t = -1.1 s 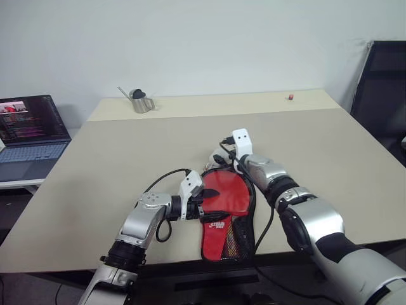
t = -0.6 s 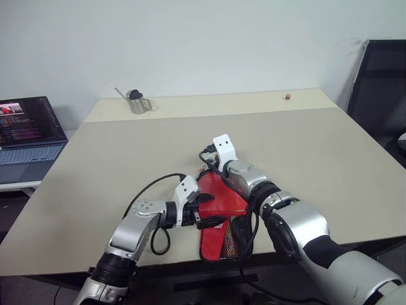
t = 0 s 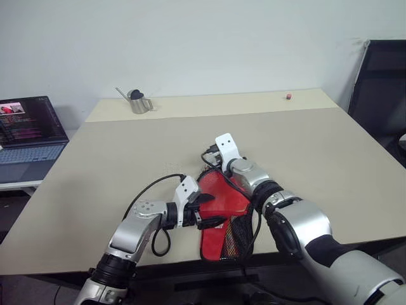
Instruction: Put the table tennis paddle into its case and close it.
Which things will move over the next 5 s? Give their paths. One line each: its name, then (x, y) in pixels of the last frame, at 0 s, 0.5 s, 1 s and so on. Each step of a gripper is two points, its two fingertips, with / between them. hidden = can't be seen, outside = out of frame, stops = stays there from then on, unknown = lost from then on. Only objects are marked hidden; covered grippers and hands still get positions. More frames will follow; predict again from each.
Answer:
red and black paddle case: (226, 213) (228, 213) (228, 213) (230, 213) (232, 214) (235, 213) (235, 213) (236, 214) (235, 214) (235, 215) (238, 216)
white pom-pom zipper pull: (215, 159) (226, 154) (227, 155) (251, 156) (268, 165) (280, 173) (280, 176) (282, 177) (282, 176) (278, 176) (284, 178)
left gripper: (215, 198)/(227, 218) (225, 188)/(238, 207) (226, 187)/(238, 207) (227, 187)/(238, 208) (229, 187)/(240, 208) (229, 186)/(240, 205) (229, 185)/(241, 204) (231, 184)/(242, 203) (231, 184)/(242, 203) (241, 185)/(249, 208) (252, 189)/(257, 215)
right gripper: (216, 156)/(209, 161) (228, 152)/(223, 158) (230, 152)/(224, 158) (254, 152)/(249, 159) (274, 164)/(269, 174) (290, 181)/(284, 201) (298, 159)/(278, 170) (286, 151)/(270, 163) (281, 167)/(267, 175) (278, 168)/(269, 175) (283, 171)/(274, 177)

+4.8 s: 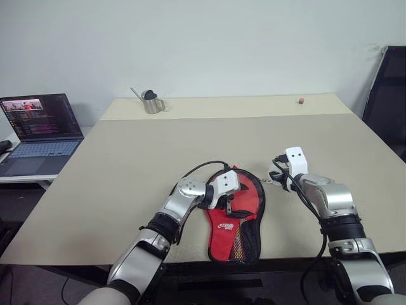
red and black paddle case: (235, 215) (242, 217) (247, 219) (253, 224) (258, 228) (260, 229) (261, 230) (258, 229) (249, 227) (247, 225) (247, 224)
white pom-pom zipper pull: (278, 175) (292, 183) (305, 208) (315, 238) (312, 264) (302, 292) (292, 302) (273, 301) (260, 299) (260, 282) (258, 294)
left gripper: (249, 189)/(254, 214) (257, 191)/(262, 217) (263, 193)/(266, 219) (269, 197)/(272, 224) (274, 201)/(277, 228) (277, 203)/(280, 230) (277, 203)/(281, 231) (273, 201)/(278, 228) (235, 196)/(242, 220) (184, 201)/(195, 221) (176, 186)/(191, 204)
right gripper: (278, 168)/(269, 174) (291, 175)/(283, 182) (303, 201)/(295, 207) (313, 231)/(304, 237) (312, 260)/(302, 265) (303, 291)/(294, 294) (302, 300)/(292, 304) (299, 252)/(286, 266) (284, 206)/(270, 221) (268, 191)/(254, 202) (280, 168)/(263, 180)

